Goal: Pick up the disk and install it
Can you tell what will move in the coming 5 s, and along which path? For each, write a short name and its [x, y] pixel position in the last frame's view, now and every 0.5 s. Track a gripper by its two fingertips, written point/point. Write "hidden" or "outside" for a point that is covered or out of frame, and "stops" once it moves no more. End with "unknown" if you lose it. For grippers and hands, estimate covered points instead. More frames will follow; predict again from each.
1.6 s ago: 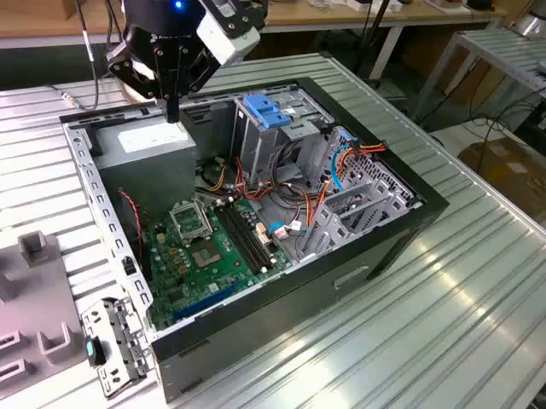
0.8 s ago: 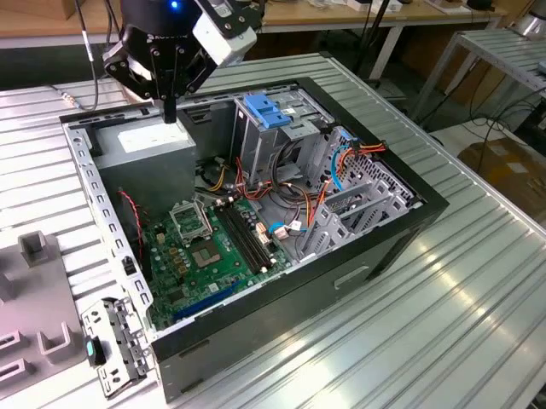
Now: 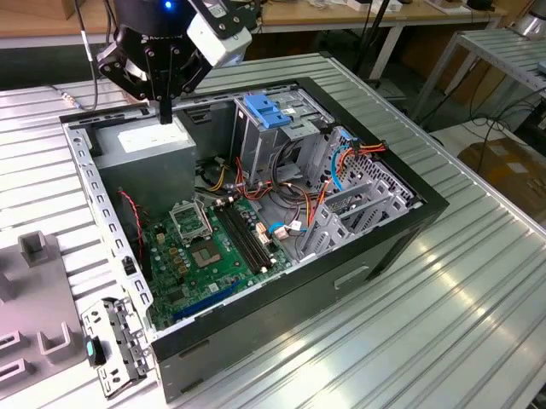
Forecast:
gripper: [167, 124]/[167, 124] [166, 124]/[165, 124] [164, 124]/[163, 124] [162, 125]/[161, 125] [160, 125]/[159, 125] [158, 125]/[158, 126] [157, 126]/[156, 126] [155, 126]/[155, 126] [153, 127]/[152, 127] stops

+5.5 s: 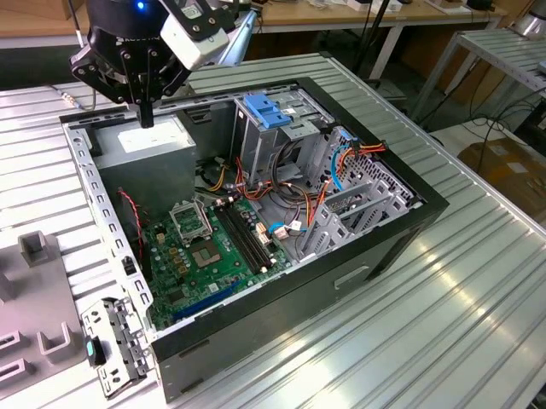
gripper: [149, 127]/[148, 128] [147, 128]/[146, 128] [145, 128]/[145, 128] [143, 129]/[143, 129] [142, 129]/[141, 129] [140, 129]/[139, 130] [138, 130]/[138, 130] [136, 130]/[136, 130] [133, 131]/[132, 131] [129, 132]/[128, 132] [126, 132]/[126, 132]

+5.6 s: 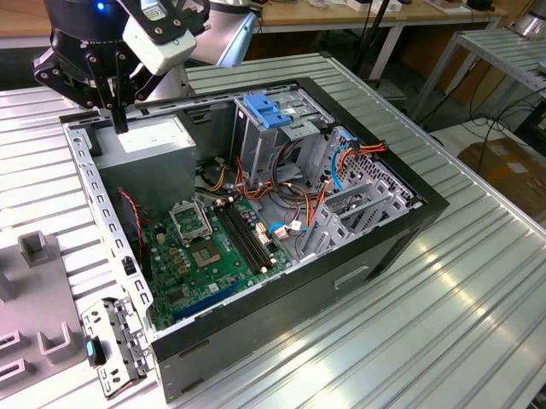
gripper: [123, 133]/[123, 133] [121, 134]/[120, 134] [117, 134]/[117, 134] [115, 135]/[114, 135] [112, 135]/[112, 136] [108, 136]/[107, 136] [103, 137]/[103, 137] [97, 139]/[97, 139] [88, 141]/[87, 141] [78, 141]/[77, 141] [71, 142]/[71, 142]

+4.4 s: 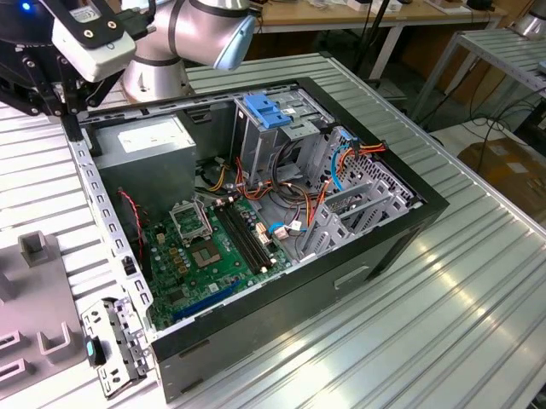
gripper: [79, 141]/[78, 141] [72, 141]/[72, 142] [69, 142]/[68, 142] [65, 143]/[64, 143] [62, 144]/[62, 144] [60, 144]/[59, 144] [57, 145]/[57, 145] [55, 145]/[54, 146] [52, 146]/[52, 146] [50, 147]/[49, 147] [46, 147]/[46, 147]

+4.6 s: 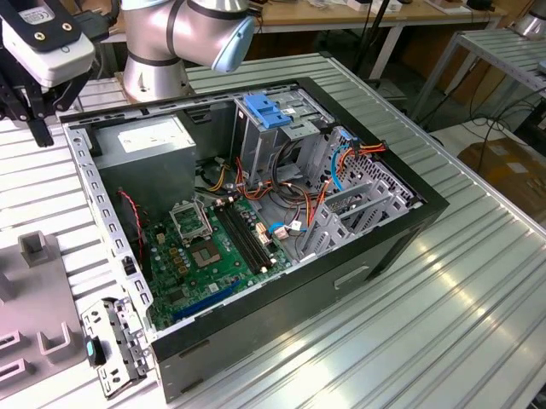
gripper: [49, 147]/[48, 147] [46, 148]/[45, 148] [41, 149]/[40, 149] [37, 150]/[36, 150] [33, 151]/[32, 151] [29, 152]/[28, 152] [25, 152]/[25, 152] [20, 154]/[19, 154] [8, 156]/[7, 156] outside outside

